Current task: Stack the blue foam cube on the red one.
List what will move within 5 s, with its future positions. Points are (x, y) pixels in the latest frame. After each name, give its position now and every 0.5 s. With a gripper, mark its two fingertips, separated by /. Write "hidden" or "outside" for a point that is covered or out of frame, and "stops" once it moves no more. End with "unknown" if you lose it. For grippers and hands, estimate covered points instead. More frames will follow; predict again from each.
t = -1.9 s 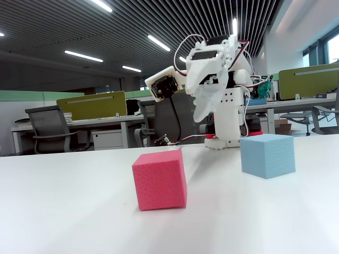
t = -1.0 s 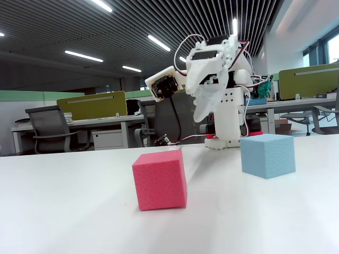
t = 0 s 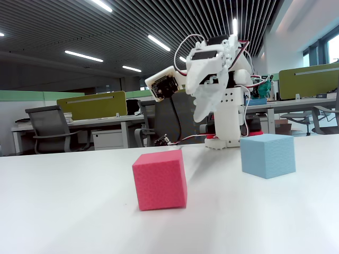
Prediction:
blue foam cube: (268, 156) (268, 156) (268, 156) (268, 156) (268, 156) (268, 156) (268, 156) (269, 153) (261, 121) (223, 51) (167, 57)
white robot gripper: (189, 94)/(197, 121) (203, 92)/(204, 108) (216, 89)/(211, 96) (240, 85)/(215, 92) (266, 107)/(225, 112) (280, 130)/(237, 132) (283, 145)/(245, 145) (281, 145)/(248, 144) (266, 110)/(244, 113) (215, 30)/(216, 45) (151, 39)/(173, 52)

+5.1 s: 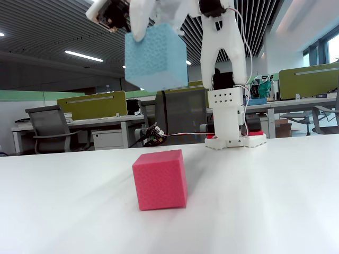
blue foam cube: (156, 58) (161, 113) (153, 135) stops
white robot gripper: (138, 41)/(165, 53) (142, 104)/(166, 106) (132, 126)/(159, 125) (128, 136)/(158, 130) (121, 108)/(154, 115) (151, 39)/(169, 66) (170, 49)/(182, 76) (187, 80)/(193, 101) (200, 102)/(203, 119) (201, 103)/(205, 121) (200, 99)/(205, 121)

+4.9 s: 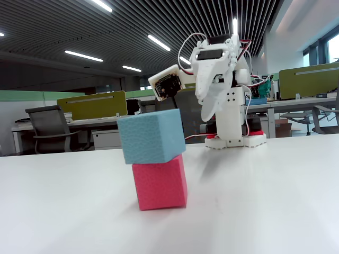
white robot gripper: (200, 99)/(205, 121) (200, 97)/(205, 121) (199, 96)/(205, 121) (199, 95)/(205, 121) (199, 95)/(205, 121) (198, 95)/(205, 121) (198, 95)/(205, 121) (186, 95)/(195, 122) (182, 95)/(192, 122) stops

